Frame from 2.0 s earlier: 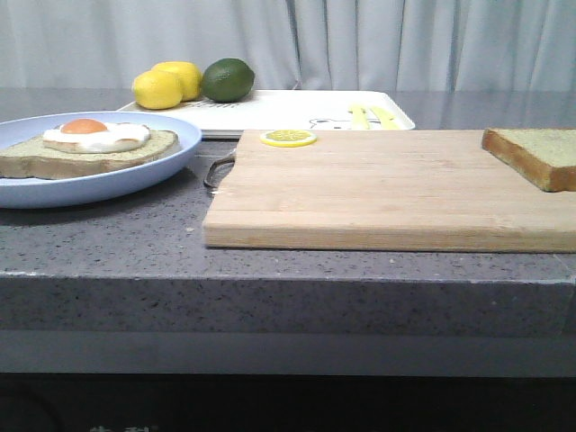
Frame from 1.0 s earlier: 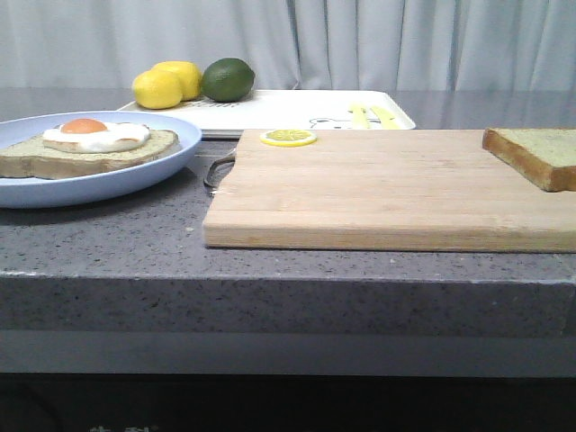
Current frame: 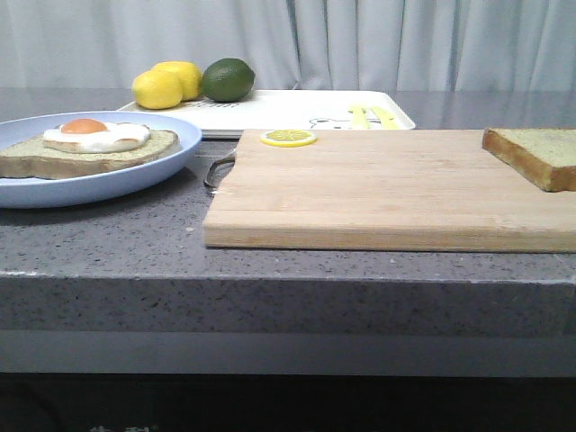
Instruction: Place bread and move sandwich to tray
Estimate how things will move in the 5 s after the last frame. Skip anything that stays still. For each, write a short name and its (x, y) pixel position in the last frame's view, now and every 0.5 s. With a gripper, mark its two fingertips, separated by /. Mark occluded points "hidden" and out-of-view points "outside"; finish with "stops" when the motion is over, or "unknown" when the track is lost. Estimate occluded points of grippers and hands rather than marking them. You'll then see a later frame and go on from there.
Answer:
plain bread slice: (565, 157) (565, 157) (565, 157) (565, 157) (565, 157) (565, 157) (565, 157) (565, 157) (563, 154) (561, 110) (538, 31)

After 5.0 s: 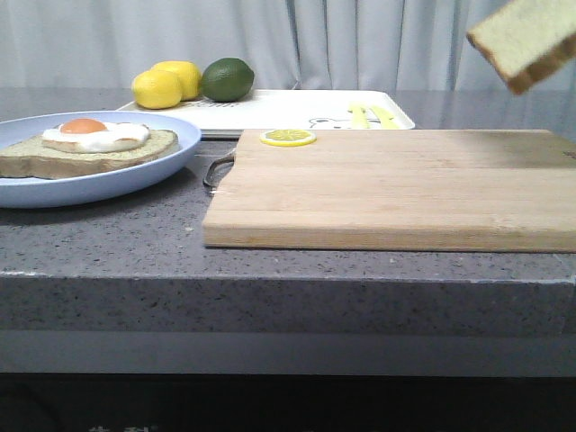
plain bread slice: (538, 31) hidden hidden (78, 57) (60, 57) (78, 75) (79, 93) (79, 110) (82, 116) stops
robot's right gripper: outside outside outside (137, 45)/(143, 59) (140, 28)/(146, 40) (144, 45)/(149, 56) (136, 54)/(145, 76) (115, 63)/(150, 115) (245, 8)/(290, 51) outside outside

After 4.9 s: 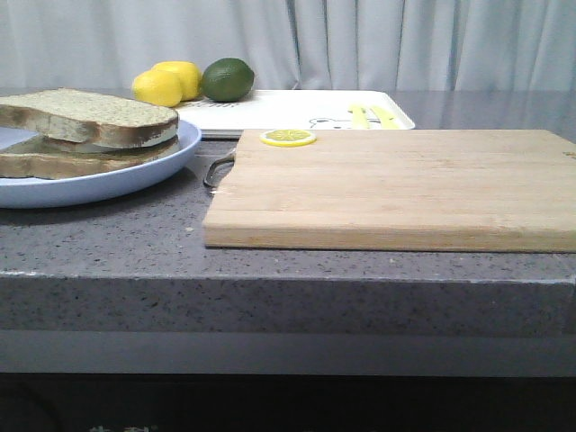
plain bread slice: (85, 118) (85, 118) (85, 118) (85, 118) (87, 116) (89, 114) (94, 67) (194, 21) (227, 34) (232, 61) (235, 75)
light blue plate: (68, 159) (68, 159) (68, 159) (69, 159) (71, 157) (73, 155) (82, 109) (172, 53) (214, 66) (225, 93) (227, 105)
egg-topped bread slice: (85, 155) (85, 155) (85, 155) (85, 155) (86, 153) (88, 152) (93, 108) (183, 51) (224, 63) (234, 89) (237, 100)
fried egg: (95, 136) (95, 136) (95, 136) (96, 136) (97, 135) (99, 133) (106, 92) (196, 38) (231, 50) (238, 77) (241, 90)
robot's left gripper: outside outside outside outside outside outside outside (104, 35)/(106, 33) (161, 78)/(163, 76) (170, 119)/(172, 117) (168, 115)/(179, 103)

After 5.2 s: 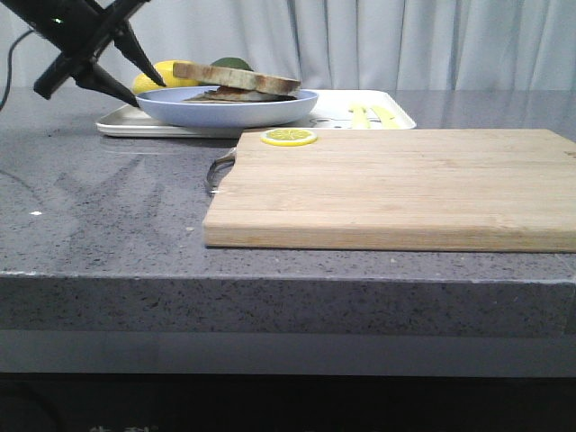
robot's left gripper: (161, 113)/(178, 94) outside outside outside outside outside outside outside outside outside outside

